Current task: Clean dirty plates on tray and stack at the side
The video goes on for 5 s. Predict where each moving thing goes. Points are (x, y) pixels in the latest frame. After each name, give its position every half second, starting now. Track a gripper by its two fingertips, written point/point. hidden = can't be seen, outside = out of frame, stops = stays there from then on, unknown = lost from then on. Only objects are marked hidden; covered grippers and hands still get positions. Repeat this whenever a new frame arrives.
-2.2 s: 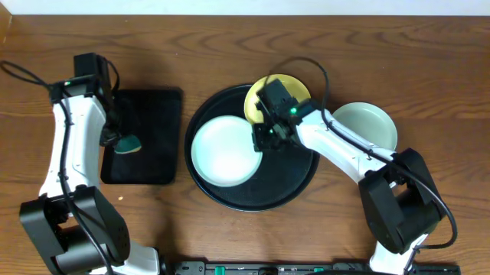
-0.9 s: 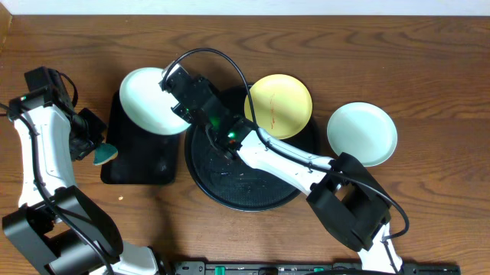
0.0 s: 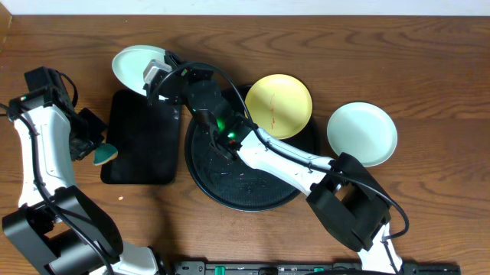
pale green plate: (144, 73) (164, 72) (195, 72) (293, 67) (344, 93) (359, 123) (361, 131) stops
yellow plate: (278, 106) (278, 106) (278, 106) (278, 106) (278, 106) (278, 106) (278, 106) (278, 106) (278, 106) (278, 106) (269, 117)
green and yellow sponge: (103, 153) (103, 153) (103, 153) (103, 153) (111, 149) (124, 143) (126, 140) (142, 129) (158, 118) (163, 114) (164, 114)
robot's left gripper: (94, 147)/(96, 145) (94, 147)/(96, 145) (94, 147)/(96, 145) (94, 147)/(96, 145) (98, 145)/(100, 143) (117, 136)/(119, 134) (120, 135)/(122, 133) (126, 113)/(128, 112) (159, 106)/(161, 106) (159, 104)/(161, 103) (160, 102)/(162, 102)
robot's right gripper: (170, 54)/(170, 54) (177, 60)/(177, 60) (213, 63)/(213, 63) (340, 59)/(340, 59) (412, 106)/(412, 106) (396, 130)/(396, 130) (388, 127)/(407, 134) (356, 81)/(379, 84) (305, 81)/(322, 80) (305, 98)/(313, 98) (305, 105)/(305, 105)

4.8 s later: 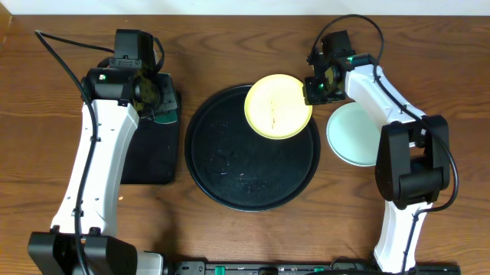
yellow plate: (278, 106) (258, 129) (247, 138) stops
green and yellow sponge: (163, 114) (165, 114) (181, 116) (207, 118) (227, 130) (238, 147) (235, 137) (240, 141) (232, 137) (235, 150) (232, 141)
robot's left gripper: (159, 102)/(161, 101) (161, 103)/(163, 103) (180, 106)/(182, 106) (207, 109)/(209, 109) (231, 125)/(233, 125) (248, 146)/(250, 146) (229, 130)/(231, 130) (246, 148)/(247, 149) (231, 129)/(232, 129) (239, 144)/(241, 145) (232, 131)/(234, 131)
robot's right gripper: (309, 98)/(309, 98) (289, 120)/(289, 120) (276, 131)/(281, 131) (278, 140)/(278, 140) stops

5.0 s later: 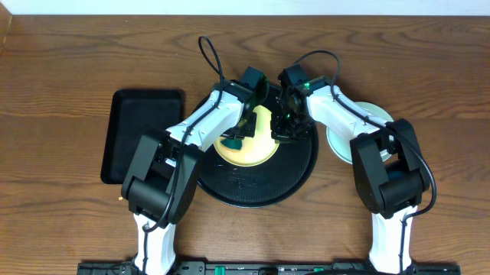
yellow plate: (246, 135) (245, 135) (243, 136) (246, 119) (247, 86) (250, 74) (247, 92) (297, 97) (343, 113) (361, 125) (361, 129)
green and yellow sponge: (232, 141) (225, 121) (183, 110) (155, 121) (145, 131) (144, 131) (144, 131) (144, 131) (144, 131) (146, 132) (150, 135)
robot's left gripper: (232, 131)/(234, 131) (224, 111)/(226, 111) (171, 99)/(173, 98) (138, 117)/(140, 116) (140, 121)/(142, 120) (138, 121)/(141, 120) (139, 121)/(141, 120) (139, 121)/(141, 121) (139, 121)/(141, 121) (139, 122)/(141, 121) (142, 116)/(144, 115)
robot's right gripper: (277, 141)/(277, 141) (276, 141)/(276, 141) (275, 139)/(275, 139) (280, 109)/(280, 109) (273, 86)/(273, 86) (271, 74)/(271, 74) (272, 96)/(272, 96) (313, 92)/(313, 92) (391, 114)/(391, 114) (391, 129)/(400, 132) (377, 104)/(396, 109)

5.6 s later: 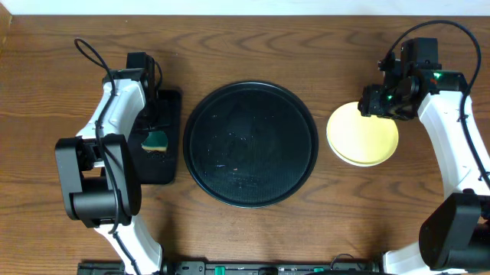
robot's left gripper: (144, 131)/(162, 128) (133, 116)/(160, 110) (126, 105)/(155, 98) (126, 105)/(155, 98) (126, 105)/(155, 98) (125, 105)/(155, 98) (125, 105)/(155, 98) (125, 105)/(155, 98) (125, 103)/(155, 96) (123, 110)/(154, 104) (134, 154)/(163, 150)
robot's right gripper: (359, 106)/(381, 109) (358, 104)/(385, 107) (375, 86)/(421, 88) (396, 100)/(450, 101) (396, 108)/(451, 108) (366, 153)/(410, 152) (363, 156)/(405, 156) stops

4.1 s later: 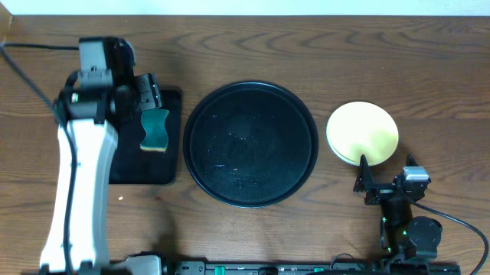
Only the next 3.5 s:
robot's left gripper: (124, 96)/(154, 89) (125, 124)/(156, 119) (136, 157)/(164, 153) stops

